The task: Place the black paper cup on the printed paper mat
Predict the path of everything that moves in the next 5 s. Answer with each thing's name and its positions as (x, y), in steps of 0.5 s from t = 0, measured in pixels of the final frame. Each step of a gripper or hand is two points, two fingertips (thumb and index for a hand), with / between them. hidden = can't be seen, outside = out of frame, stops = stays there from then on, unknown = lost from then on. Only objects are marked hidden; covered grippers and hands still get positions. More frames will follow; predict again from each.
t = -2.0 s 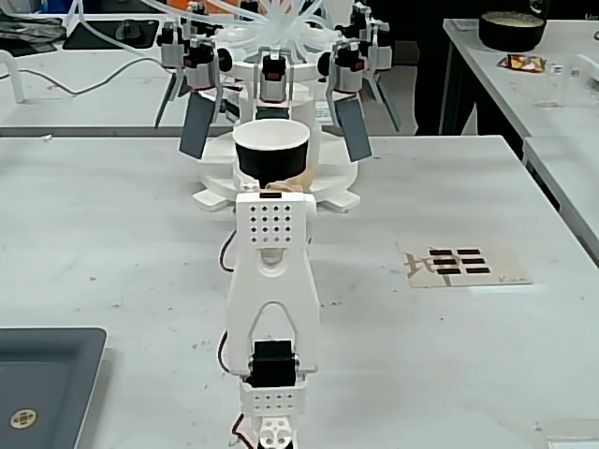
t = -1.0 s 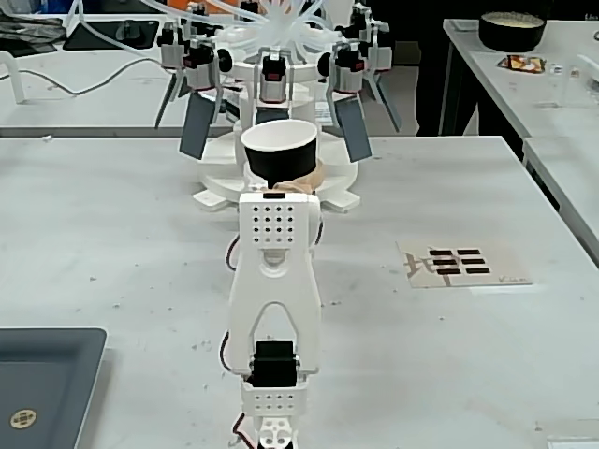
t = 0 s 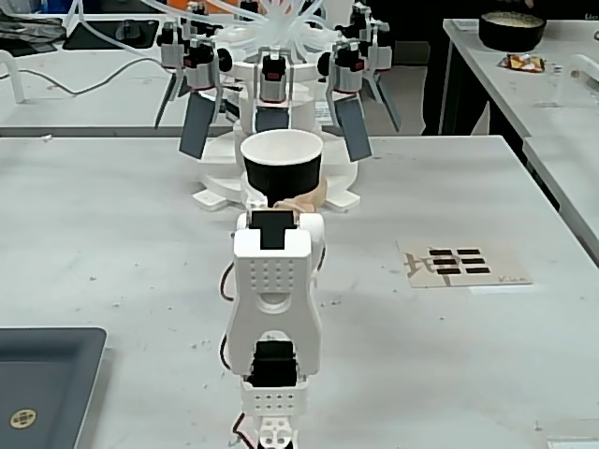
black paper cup: (283, 185) (312, 196) (348, 205) (404, 206) (437, 201) (449, 199) (462, 200) (466, 207) (464, 220) stops
robot gripper: (256, 168)/(314, 171) (286, 178)/(346, 183) (322, 186)/(383, 194) (378, 187)/(438, 197) (412, 182)/(468, 193) (425, 181)/(480, 191) (439, 182)/(492, 193) (444, 190)/(496, 200) (442, 203)/(494, 214) (420, 197)/(499, 224) (409, 200)/(516, 234)

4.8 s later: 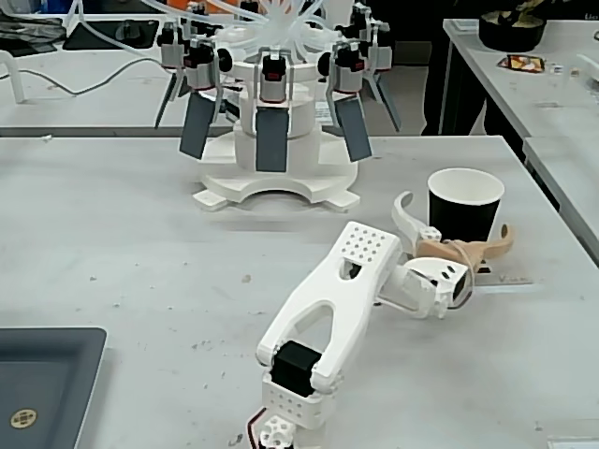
robot gripper: (408, 195)/(506, 227) (410, 209)/(532, 244) (395, 193)/(528, 227) (362, 164)/(499, 192) (301, 138)/(436, 157) (248, 126)/(366, 135) (215, 133)/(322, 133) (216, 142)/(313, 143) (227, 145)/(313, 148) (241, 145)/(308, 149) (254, 150)/(301, 153)
human hand on the right: outside (535, 3)/(538, 7) (519, 3)/(527, 10) outside outside outside outside outside outside outside outside

